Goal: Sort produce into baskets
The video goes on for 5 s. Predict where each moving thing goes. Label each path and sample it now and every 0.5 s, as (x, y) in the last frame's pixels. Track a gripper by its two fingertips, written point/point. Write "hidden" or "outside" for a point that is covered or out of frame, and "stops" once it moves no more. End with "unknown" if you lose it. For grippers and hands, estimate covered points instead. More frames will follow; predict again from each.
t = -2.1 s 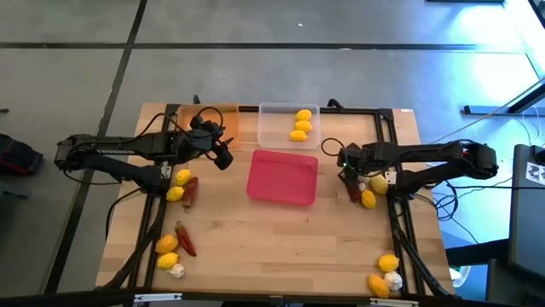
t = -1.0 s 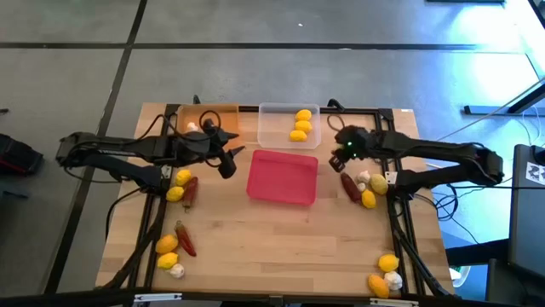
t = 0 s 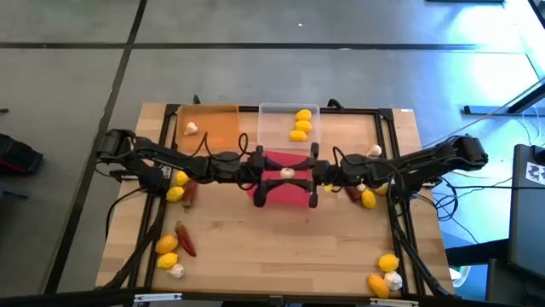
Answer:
white garlic bulb: (287, 173) (287, 173) (286, 174) (286, 174) (284, 172) (258, 139) (237, 113) (230, 108) (227, 112) stops
robot's left gripper: (288, 170)/(288, 182) (287, 179)/(287, 191) (289, 177)/(288, 189) (289, 180)/(289, 185) (286, 179)/(286, 181) (258, 144)/(259, 146) (233, 121)/(234, 122) (229, 116)/(230, 117) (226, 122)/(227, 122) stops
robot's right gripper: (283, 176)/(283, 168) (286, 178)/(286, 170) (282, 179)/(282, 172) (282, 180)/(282, 170) (289, 184)/(289, 167) (298, 195)/(297, 180) (294, 199)/(293, 184) stops

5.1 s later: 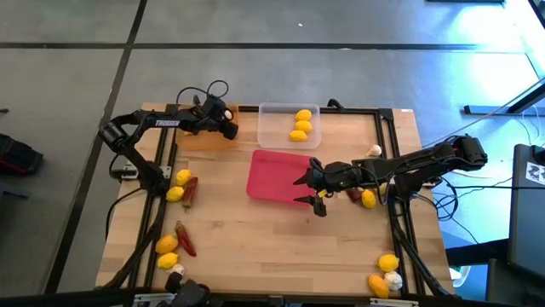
dark red pepper: (351, 188) (351, 188) (351, 188) (351, 188) hidden (344, 184) (331, 175) (316, 168) (294, 168) stops
robot's left gripper: (224, 123)/(228, 125) (221, 116)/(227, 120) (234, 126)/(238, 132) (242, 149)/(245, 156) (243, 149)/(246, 156) stops
robot's right gripper: (294, 199)/(293, 185) (294, 199)/(293, 185) (317, 189)/(319, 175) (346, 189)/(355, 179) (349, 191)/(358, 183) (347, 195)/(354, 188) (344, 183)/(347, 179) (316, 175)/(319, 170) (295, 173)/(296, 167) stops

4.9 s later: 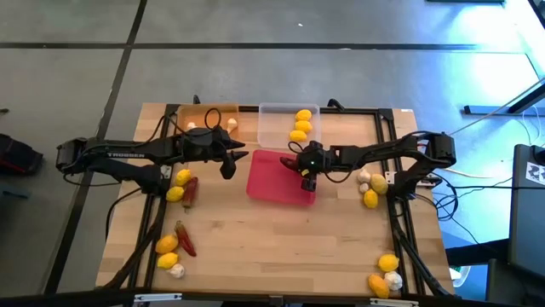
robot's right gripper: (298, 170)/(299, 164) (298, 170)/(299, 164) (297, 172)/(299, 162) (315, 169)/(318, 160) (348, 173)/(353, 165) (363, 189)/(370, 183) (366, 200)/(374, 194) (365, 200)/(375, 192) (364, 199)/(374, 192) (369, 204)/(378, 196) (352, 206)/(360, 198)

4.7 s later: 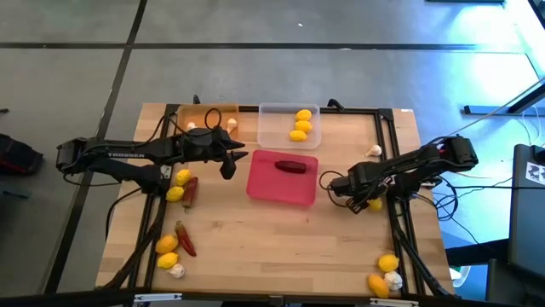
yellow lemon: (374, 202) (364, 206) (371, 203) hidden hidden hidden hidden hidden (324, 182) hidden (330, 169)
robot's right gripper: (366, 204)/(374, 196) (348, 204)/(356, 196) (360, 205)/(366, 194) (368, 208)/(372, 196) (372, 207)/(375, 196) (370, 208)/(373, 197) (368, 206)/(369, 200) (351, 204)/(352, 198) (326, 167)/(328, 161) (330, 169)/(333, 162) (331, 174)/(338, 160)

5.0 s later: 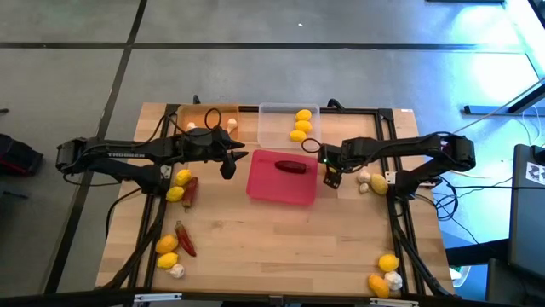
yellow lemon: (330, 169) (329, 170) (329, 169) hidden (308, 128) (306, 132) (307, 135) stops
robot's right gripper: (331, 174)/(338, 160) (330, 175)/(334, 163) (330, 169)/(333, 161) (310, 143)/(314, 134) (306, 126)/(311, 119) (308, 134)/(313, 128) (308, 137)/(314, 130) (311, 138)/(319, 128) (333, 152)/(341, 140) (345, 165)/(353, 153) (358, 176)/(367, 165)

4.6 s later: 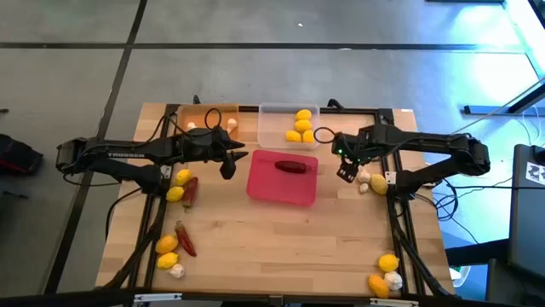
white garlic bulb: (364, 177) hidden hidden hidden hidden hidden (306, 165) (284, 175) (282, 175) stops
robot's left gripper: (245, 146)/(248, 153) (245, 146)/(248, 153) (245, 146)/(248, 153) (245, 146)/(248, 153) (245, 146)/(248, 153) (248, 148)/(251, 155) (259, 151)/(261, 158) (270, 158)/(272, 164) (273, 160)/(274, 168) (274, 164)/(274, 170) (274, 167)/(274, 170)
robot's right gripper: (347, 167)/(355, 155) (359, 178)/(367, 168) (360, 182)/(369, 172) (361, 183)/(369, 175) (357, 177)/(360, 172) (335, 166)/(338, 160) (307, 171)/(309, 164) (286, 180)/(287, 173) (281, 181)/(282, 174) stops

